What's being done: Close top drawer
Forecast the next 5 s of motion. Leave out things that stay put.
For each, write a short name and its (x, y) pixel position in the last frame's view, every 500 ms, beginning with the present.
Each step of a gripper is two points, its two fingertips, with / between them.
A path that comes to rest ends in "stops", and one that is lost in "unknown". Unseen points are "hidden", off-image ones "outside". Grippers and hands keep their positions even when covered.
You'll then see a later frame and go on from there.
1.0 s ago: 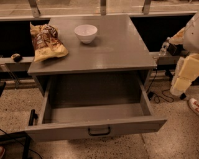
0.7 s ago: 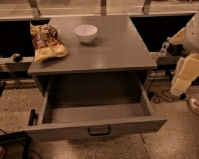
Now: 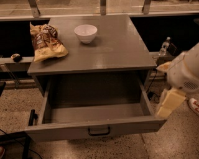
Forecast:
grey drawer with black handle: (96, 105) (96, 105) (96, 105) (96, 105) (96, 105) (96, 105) (96, 102) (96, 98) (95, 93) (95, 92) (95, 89)
robot gripper with yellow fingers: (156, 68)/(157, 69) (150, 86)/(151, 89) (144, 104)/(144, 108) (139, 117)/(139, 121) (136, 118)/(136, 123) (129, 128)/(128, 132) (127, 128)/(126, 131) (124, 125)/(124, 129) (123, 119)/(122, 122) (121, 117)/(120, 120) (116, 113)/(115, 116)

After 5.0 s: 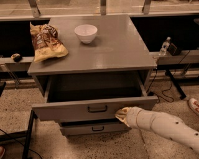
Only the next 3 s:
grey drawer with black handle: (95, 89) (95, 86) (95, 82) (95, 80) (94, 78) stops
robot gripper with yellow fingers: (116, 113)/(115, 116) (113, 109)/(112, 111) (110, 104)/(109, 106) (108, 100)/(107, 102) (107, 97)/(107, 99) (107, 97)/(107, 99) (109, 98)/(108, 100)

